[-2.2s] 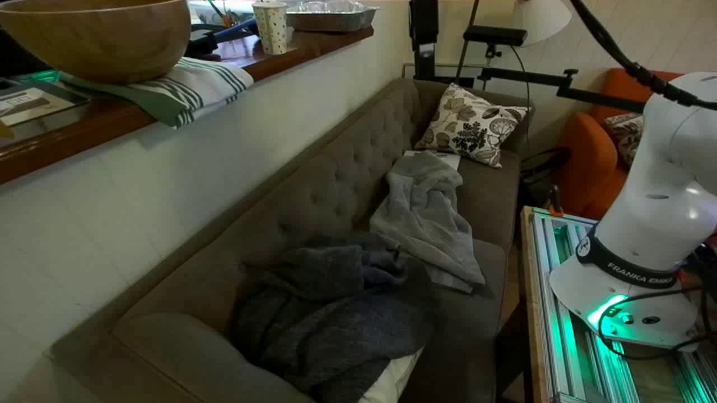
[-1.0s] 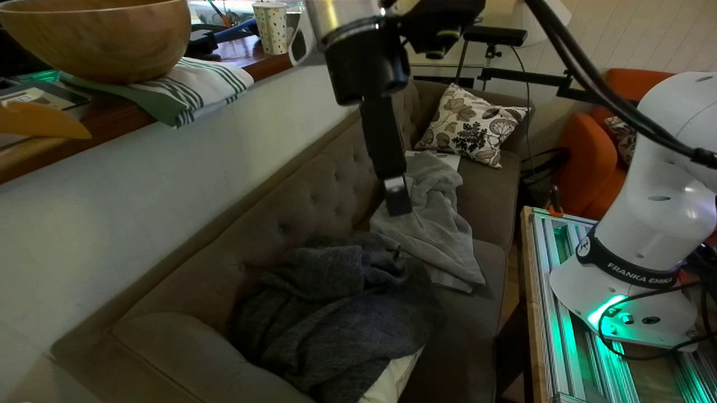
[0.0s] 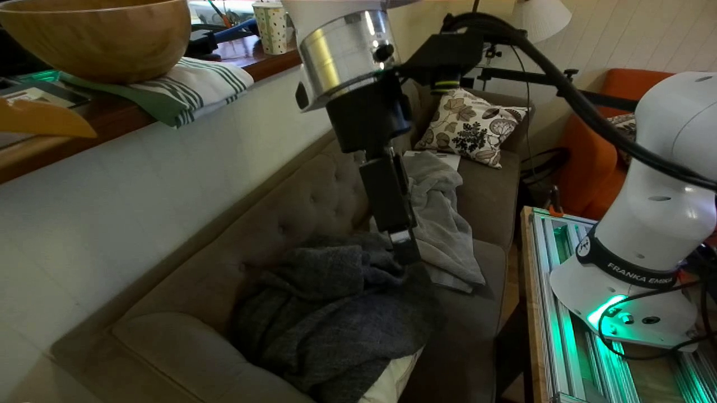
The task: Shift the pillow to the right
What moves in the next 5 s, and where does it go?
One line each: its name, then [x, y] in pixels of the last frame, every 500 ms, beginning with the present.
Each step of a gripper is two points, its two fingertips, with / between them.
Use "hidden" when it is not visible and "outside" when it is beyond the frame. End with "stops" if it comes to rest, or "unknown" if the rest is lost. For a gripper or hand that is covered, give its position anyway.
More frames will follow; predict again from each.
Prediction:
gripper: [409, 227]/[409, 258] [449, 282]/[439, 334] [459, 283]/[446, 335] [430, 319]/[394, 362] [424, 372]/outside [419, 371]/outside [398, 376]/outside [402, 395]/outside [397, 398]/outside outside [379, 400]/outside

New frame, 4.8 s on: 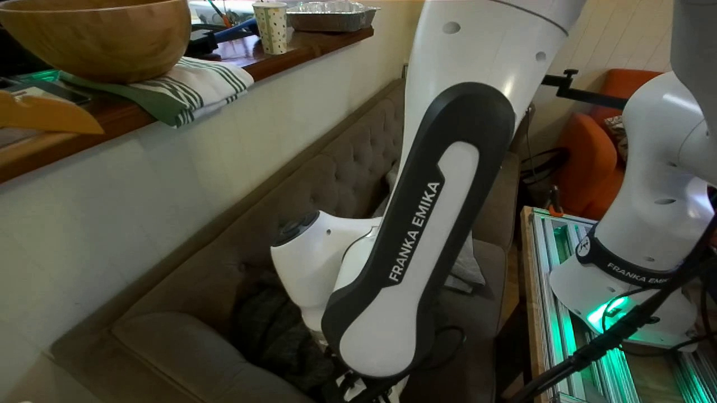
white pillow: [339, 322] hidden [339, 302] [345, 293] [353, 274] [362, 249] [371, 225] [379, 220] [387, 223] [399, 237] [408, 255]
dark grey blanket: [334, 313] [330, 315] [318, 302] [314, 294] [322, 276] [334, 253] [346, 229] [356, 226] [367, 231] [380, 247] [391, 265]
wooden clothes hanger: [39, 124] [40, 133] [37, 125] [29, 122] [22, 122] [17, 123] [12, 124] [8, 125] [7, 125] [14, 124] [21, 124]
gripper: [386, 402]/outside [364, 393]/[359, 396] [378, 344]/[373, 346] [352, 305]/[347, 306] [340, 239]/[336, 239] [362, 160]/[358, 159] [400, 129]/[397, 127] [416, 121]/[413, 119] [421, 109]/[418, 107] [462, 21]/[459, 18] [440, 32]/[435, 25]

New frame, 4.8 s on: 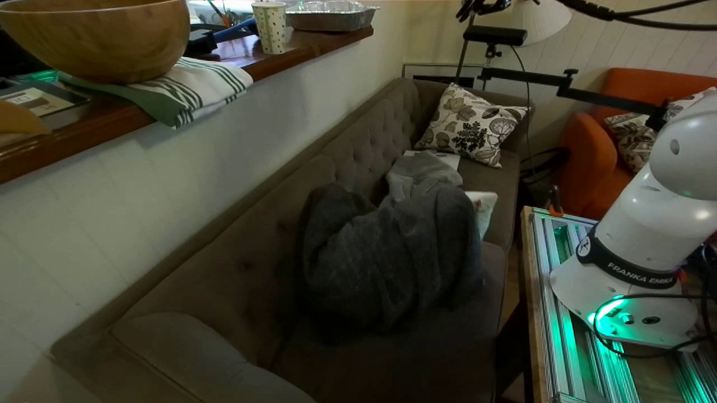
white pillow: [406, 245] [412, 269] [419, 292] [426, 315] stops
dark grey blanket: [389, 257] [394, 277] [399, 296] [403, 315] stops
wooden clothes hanger: [19, 123] [23, 125] [27, 126] [32, 128] [37, 132] [41, 134] [45, 135] [56, 139] [59, 144] [61, 142] [64, 150]
gripper: [461, 19]/[458, 16] [422, 52]/[409, 34] [427, 102]/[394, 78] [443, 135]/[404, 119] [440, 150]/[403, 135] [447, 193]/[417, 178] [450, 200]/[423, 185] [450, 212]/[423, 198] [451, 233]/[425, 220] [448, 245]/[421, 233] [440, 256]/[421, 247]

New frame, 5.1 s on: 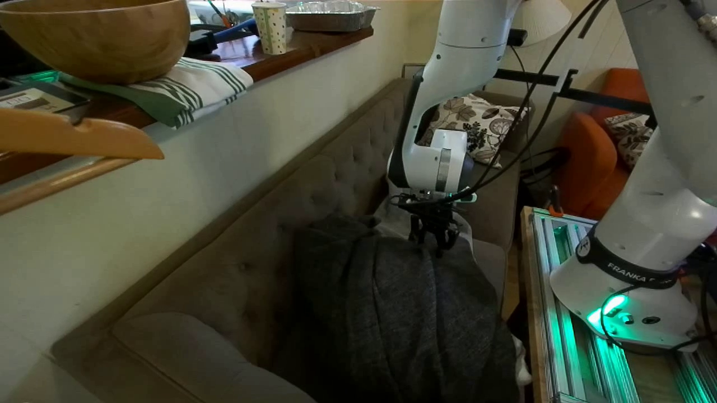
dark grey blanket: [403, 317] [402, 315] [400, 313] [398, 311] [393, 310] [358, 309] [341, 310] [336, 310] [323, 312] [316, 316] [310, 320]
gripper: [439, 256]/[421, 248] [428, 240]/[425, 239] [407, 211]/[406, 211] [386, 203]/[386, 203] [373, 200]/[372, 200] [280, 194]/[279, 193] [222, 211]/[220, 210] [209, 216]/[208, 216] [176, 240]/[175, 239] [150, 236]/[149, 235] [127, 255]/[126, 254]

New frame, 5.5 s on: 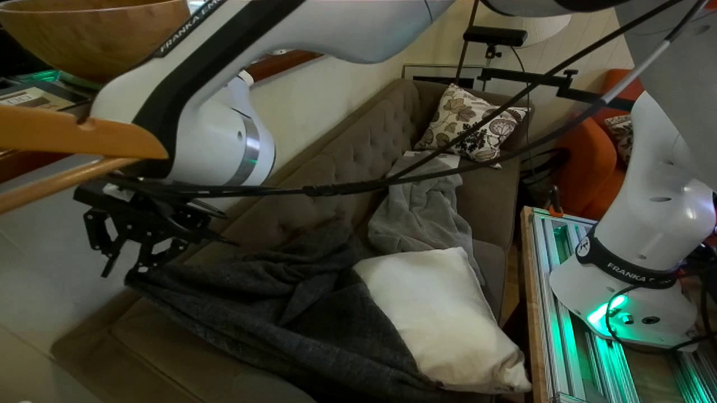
dark grey blanket: [305, 324] [310, 324] [316, 325] stops
wooden clothes hanger: [67, 149] [65, 146] [63, 142] [61, 139] [57, 137] [53, 136] [51, 137] [51, 137] [50, 136] [46, 132] [43, 133]
gripper: [130, 278]/[110, 273] [217, 267]/[173, 255] [323, 266]/[278, 260] [376, 252]/[335, 249] [378, 247]/[339, 242] [407, 229]/[375, 222] [424, 234]/[393, 229] [424, 235]/[394, 233] [429, 234]/[402, 234] [427, 254]/[405, 258] [421, 263]/[408, 266]

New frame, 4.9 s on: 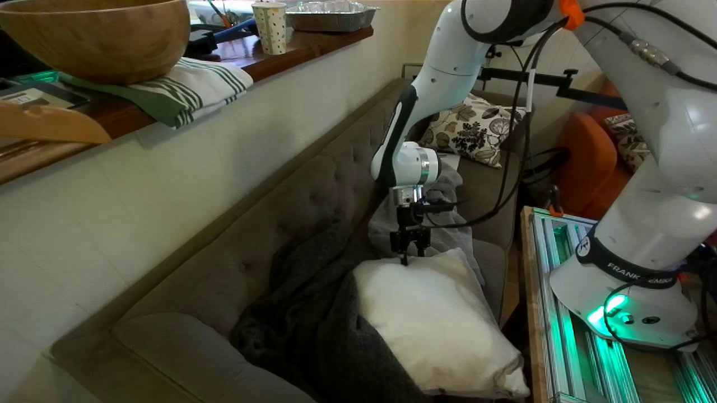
white pillow: [428, 321] [428, 321] [428, 321] [428, 306] [428, 289] [415, 235] [423, 206] [431, 192] [435, 194] [429, 218] [434, 216]
dark grey blanket: [320, 326] [320, 326] [320, 326] [322, 324] [325, 321] [339, 327] stops
gripper: [423, 262]/[407, 266] [415, 264]/[411, 265] [414, 264]/[413, 264] [417, 238]/[416, 238] [422, 209]/[421, 209] [429, 167]/[428, 167] [436, 141]/[436, 141] [443, 128]/[443, 128] [453, 121]/[452, 120] [431, 119]/[426, 112] [409, 178]/[391, 162]

